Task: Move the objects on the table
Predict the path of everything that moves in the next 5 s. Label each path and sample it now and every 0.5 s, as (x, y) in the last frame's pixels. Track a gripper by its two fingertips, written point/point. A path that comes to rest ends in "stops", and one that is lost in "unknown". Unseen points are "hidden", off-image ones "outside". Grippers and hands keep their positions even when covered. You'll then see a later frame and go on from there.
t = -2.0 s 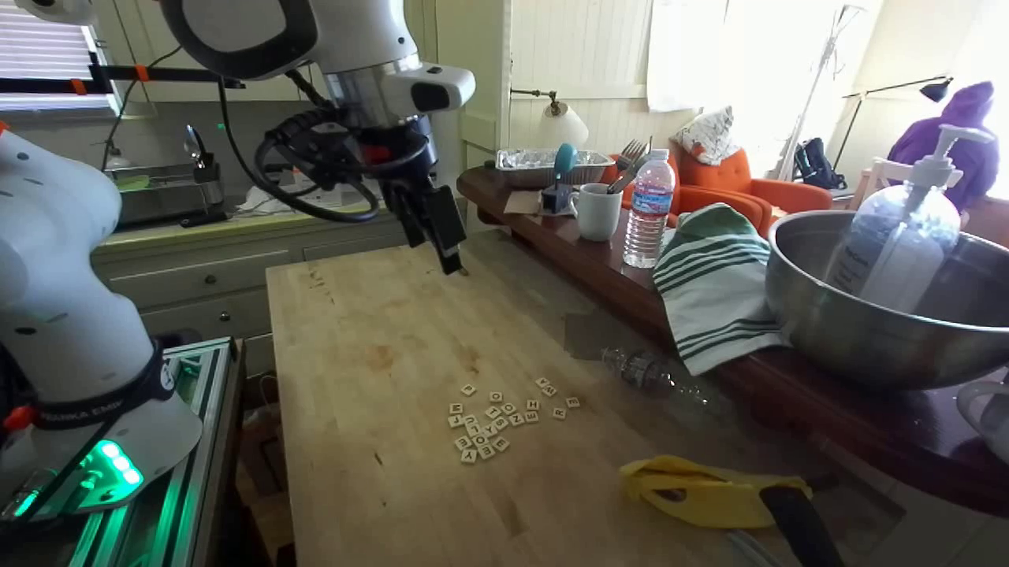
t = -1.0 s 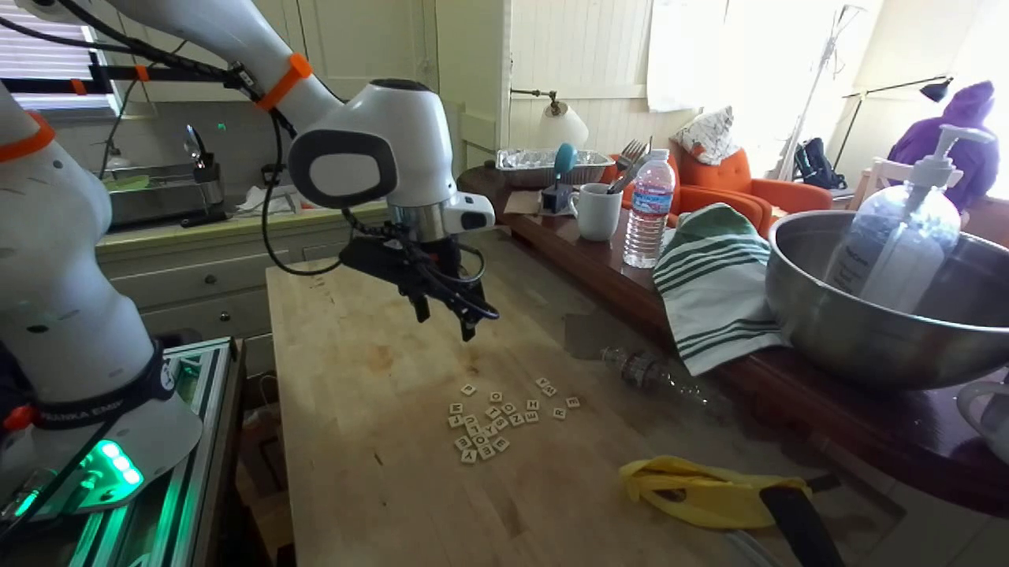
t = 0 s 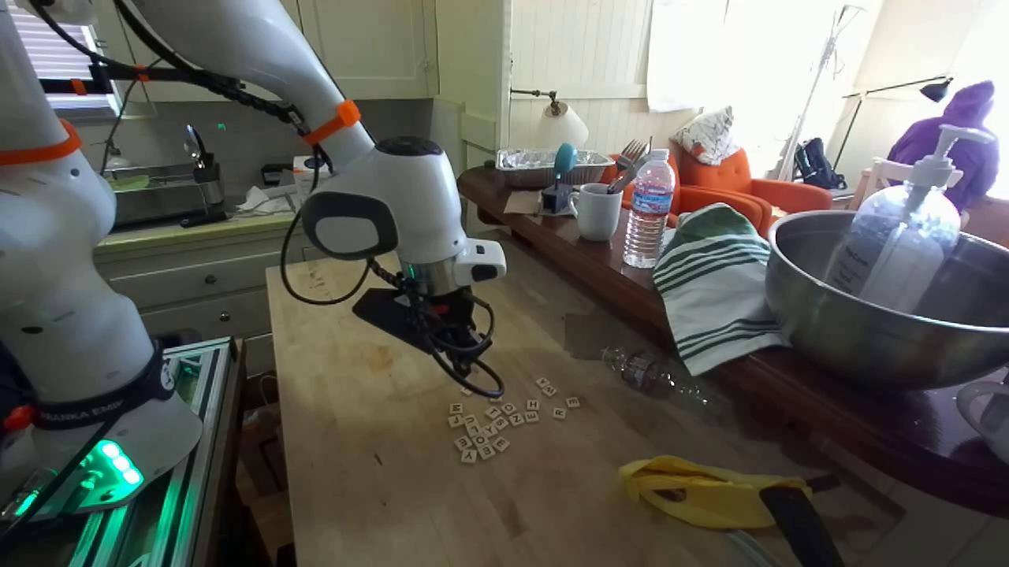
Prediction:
gripper: (465, 375)/(462, 373) (470, 388)/(470, 388) (475, 381)/(475, 381) (474, 370)/(473, 370) (480, 369)/(479, 369) (487, 375)/(487, 375) (500, 378)/(499, 378) (500, 392)/(500, 392) (500, 393)/(499, 392) (498, 389)/(497, 389) (493, 381)/(492, 381)

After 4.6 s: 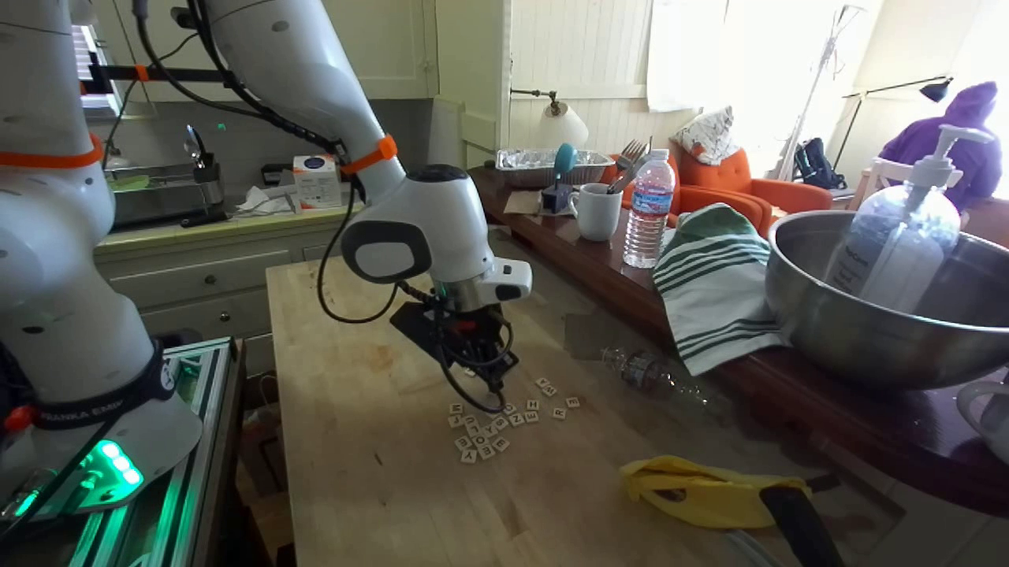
cream letter tile: (494, 392) (489, 385) (483, 381) stops
cream letter tile: (494, 411) (494, 411) (494, 411) (494, 411) (494, 411) (494, 411) (494, 411) (494, 411) hidden (492, 398) (489, 386)
gripper: (496, 388)/(496, 388) (492, 380)/(492, 380) (483, 376)/(483, 376) (481, 376)/(481, 375) (484, 370)/(484, 370) (492, 374)/(492, 374) (495, 403)/(495, 402) (496, 409)/(495, 409) (496, 412)/(496, 412) (495, 398)/(495, 398) (492, 384)/(492, 384)

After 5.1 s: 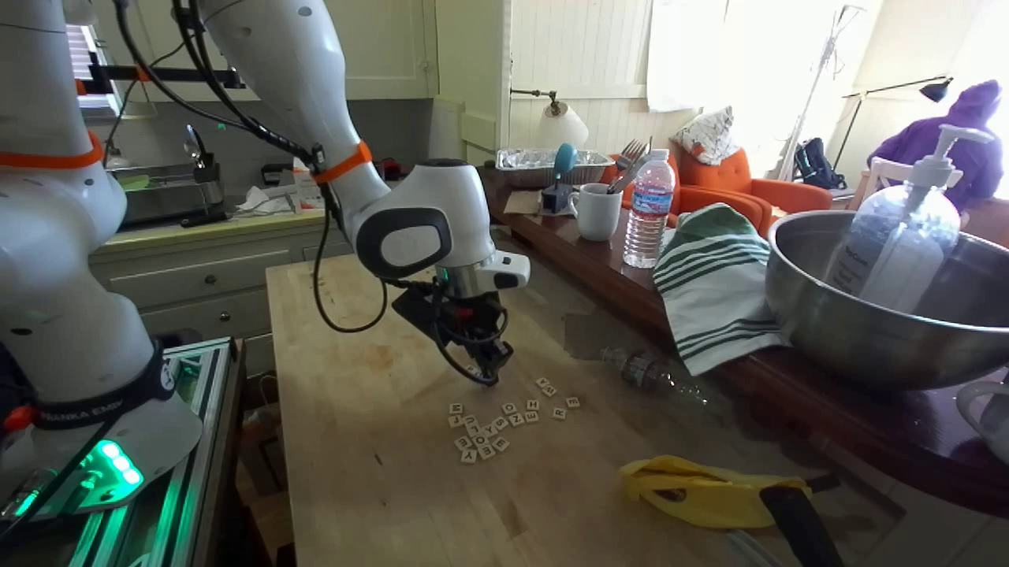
gripper: (492, 382)/(492, 382) (491, 378)/(490, 378) (491, 378)/(490, 378) (495, 376)/(495, 376) (498, 403)/(497, 403) (501, 421)/(501, 421) (510, 426)/(509, 425) (509, 422)/(508, 422) (508, 417)/(508, 417) (507, 408)/(507, 408) (507, 400)/(506, 400)

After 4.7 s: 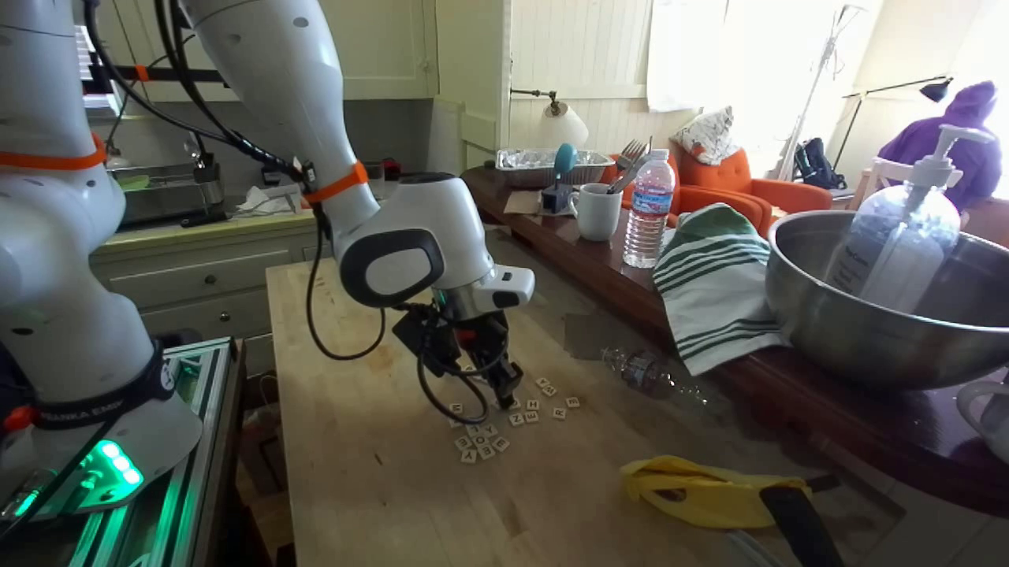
cream letter tile: (501, 405) (501, 400) (500, 394) (498, 392) (497, 390) stops
gripper: (507, 403)/(507, 403) (506, 398)/(506, 398) (506, 394)/(506, 394) (504, 390)/(503, 390) (504, 386)/(504, 386) (505, 380)/(505, 380) (497, 384)/(497, 384) (496, 389)/(496, 389) (496, 383)/(496, 383) (496, 383)/(496, 382) (502, 372)/(502, 372)

